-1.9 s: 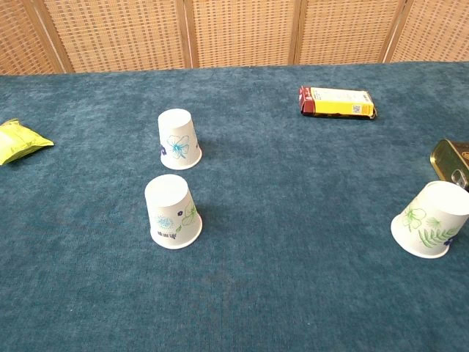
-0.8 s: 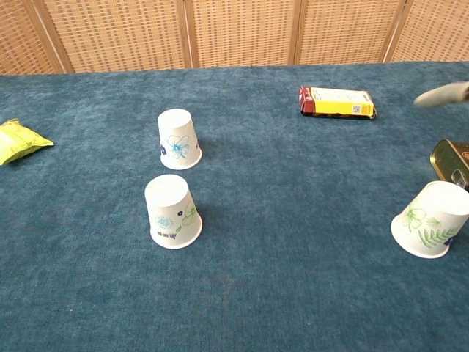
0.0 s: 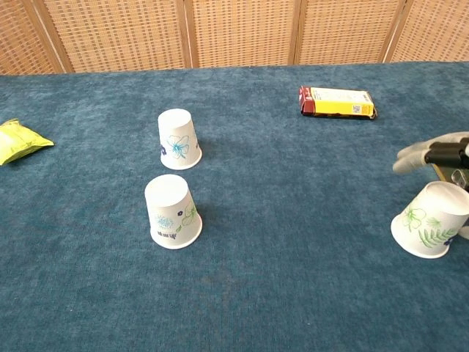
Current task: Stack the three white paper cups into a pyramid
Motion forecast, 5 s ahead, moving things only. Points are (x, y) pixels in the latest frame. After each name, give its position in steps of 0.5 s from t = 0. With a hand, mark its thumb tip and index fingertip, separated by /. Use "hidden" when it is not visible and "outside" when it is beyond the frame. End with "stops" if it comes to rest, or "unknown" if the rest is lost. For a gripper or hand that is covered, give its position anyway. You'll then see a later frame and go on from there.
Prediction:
white paper cup with green fern: (430, 219) (432, 221) (435, 222) (422, 216) (386, 201) (332, 181) (299, 173) (280, 167) (272, 168) stops
right robot hand: (459, 230)/(394, 169) (460, 232)/(411, 198) (449, 231)/(413, 207) (437, 224)/(401, 200) (400, 205)/(365, 184) (341, 183)/(311, 166) (304, 174)/(278, 159) (281, 166)/(259, 154) (279, 167)/(246, 141) (307, 160)/(265, 122) (358, 127)/(314, 79)

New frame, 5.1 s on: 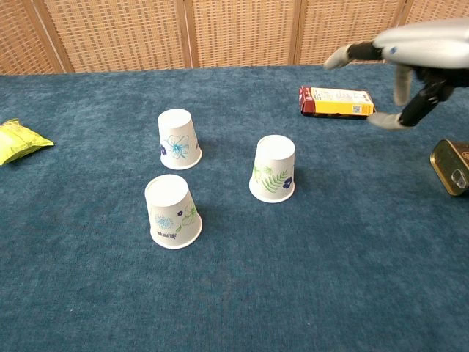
white paper cup with blue dandelion and text: (173, 212) (173, 212) (173, 212) (173, 212) (173, 212) (172, 208) (172, 193) (183, 175) (203, 170) (218, 169) (226, 171)
left robot hand: outside (8, 197)/(74, 117) (81, 218)/(141, 150) (132, 231)/(185, 167) (164, 229)/(209, 169) (171, 220)/(205, 179) (173, 203)/(200, 175) (185, 185)/(209, 159) (208, 179)/(229, 154) (223, 178)/(243, 152) (233, 179)/(253, 152)
right robot hand: (369, 118)/(325, 67) (446, 87)/(404, 20) (468, 106)/(440, 28) outside outside outside outside outside outside outside outside

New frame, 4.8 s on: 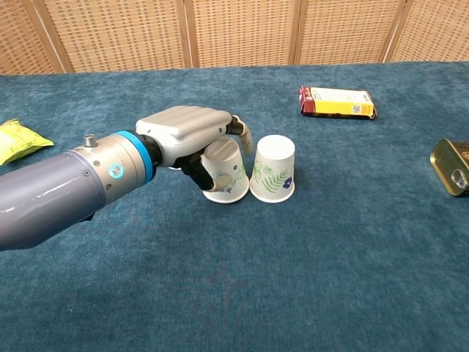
left robot hand: (231, 178)/(249, 152) (237, 181)/(258, 152) (241, 180)/(265, 147) (231, 179)/(260, 132) (209, 162)/(243, 105) (168, 137)/(204, 84) (150, 142)/(183, 96) (168, 150)/(195, 105) (176, 151)/(201, 115) (177, 147)/(197, 125) (176, 142)/(194, 129)

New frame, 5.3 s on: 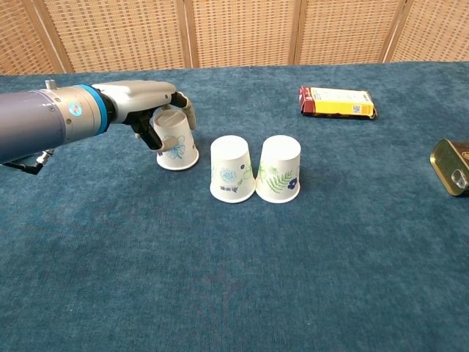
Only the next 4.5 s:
white paper cup with blue hibiscus: (175, 140) (180, 109) (209, 78) (246, 105) (253, 119) (253, 123) stops
left robot hand: (176, 140)/(193, 128) (178, 110)/(199, 95) (204, 77)/(230, 61) (244, 106)/(270, 90) (253, 121)/(278, 105) (255, 123)/(285, 98) (253, 111)/(290, 66) (192, 73)/(232, 21) (109, 42)/(150, 0) outside

